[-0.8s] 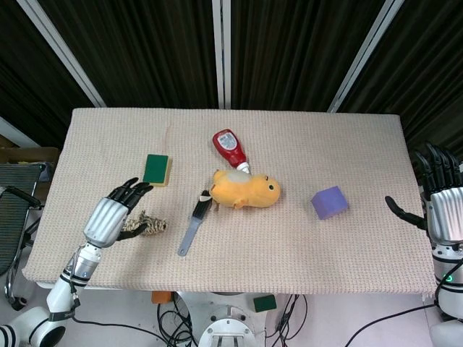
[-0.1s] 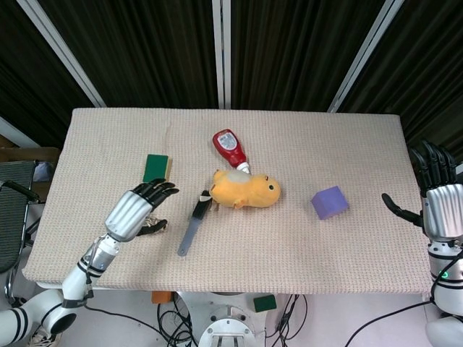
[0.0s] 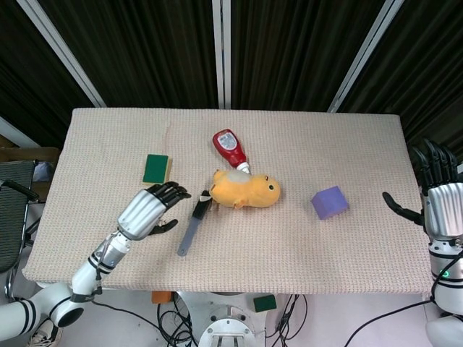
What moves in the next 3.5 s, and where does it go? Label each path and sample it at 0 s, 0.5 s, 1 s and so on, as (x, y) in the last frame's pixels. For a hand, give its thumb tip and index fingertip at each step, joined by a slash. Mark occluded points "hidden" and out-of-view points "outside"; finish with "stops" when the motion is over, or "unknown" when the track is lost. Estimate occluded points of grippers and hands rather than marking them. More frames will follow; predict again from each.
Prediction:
left robot hand: (177, 221)/(190, 196) (223, 218)/(241, 203) (230, 215)/(249, 202) (233, 212)/(251, 202) (232, 212)/(251, 201) (231, 212)/(252, 200) (230, 212)/(247, 201) (227, 208)/(246, 191)
right robot hand: (384, 193)/(414, 148) (391, 186)/(424, 140) (397, 183)/(433, 135) (400, 181)/(437, 133) (398, 182)/(434, 134) (397, 183)/(433, 134) (397, 183)/(432, 134) (395, 186)/(428, 138)

